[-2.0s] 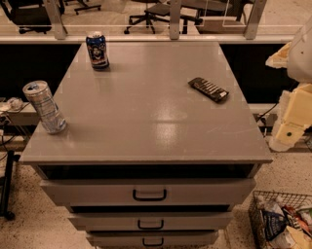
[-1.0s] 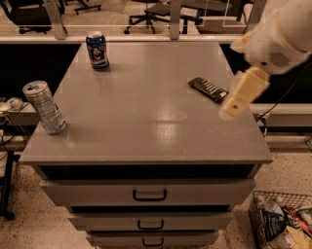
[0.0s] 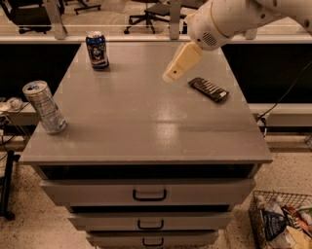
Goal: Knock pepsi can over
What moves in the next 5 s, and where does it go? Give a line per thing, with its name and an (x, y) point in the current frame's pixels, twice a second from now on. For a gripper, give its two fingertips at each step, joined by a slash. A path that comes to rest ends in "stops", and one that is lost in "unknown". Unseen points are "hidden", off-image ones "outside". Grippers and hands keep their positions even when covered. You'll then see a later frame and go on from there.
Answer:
blue pepsi can: (97, 51) (97, 51) (97, 51) (97, 51) (97, 51) (97, 51) (97, 51) (98, 51) (98, 51) (101, 49) (110, 41)
white gripper with yellow fingers: (167, 79)/(186, 20) (153, 79)/(176, 24) (135, 73)/(161, 28) (117, 70)/(147, 33) (104, 66)/(135, 35) (92, 61)/(120, 35) (83, 58)/(108, 35) (84, 56)/(103, 37) (84, 53)/(98, 40) (88, 50)/(98, 39) (98, 44)/(107, 33)

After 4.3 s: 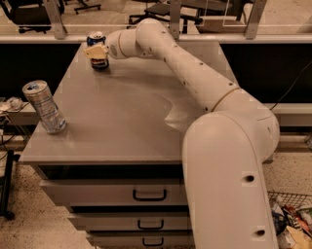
blue pepsi can: (98, 51) (107, 43) (117, 36) (127, 35) (138, 48) (138, 58) (137, 69) (134, 73) (132, 75) (115, 93) (110, 100)
white gripper with yellow fingers: (85, 52)/(95, 41) (95, 46)/(104, 35) (104, 39)/(113, 29) (115, 40)/(122, 28) (128, 55)/(133, 41) (128, 66)/(132, 51) (128, 78)/(131, 61) (126, 83)/(129, 66) (124, 85)/(127, 68) (128, 95)/(123, 58) (130, 98)/(123, 55)

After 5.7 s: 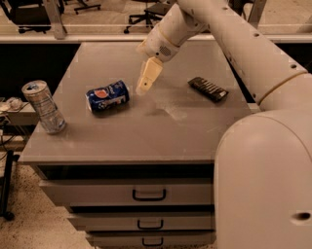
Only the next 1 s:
blue pepsi can: (108, 96) (109, 98) (111, 103)
white gripper with yellow fingers: (139, 92)/(137, 49) (160, 81)/(166, 35) (182, 70)/(196, 19)

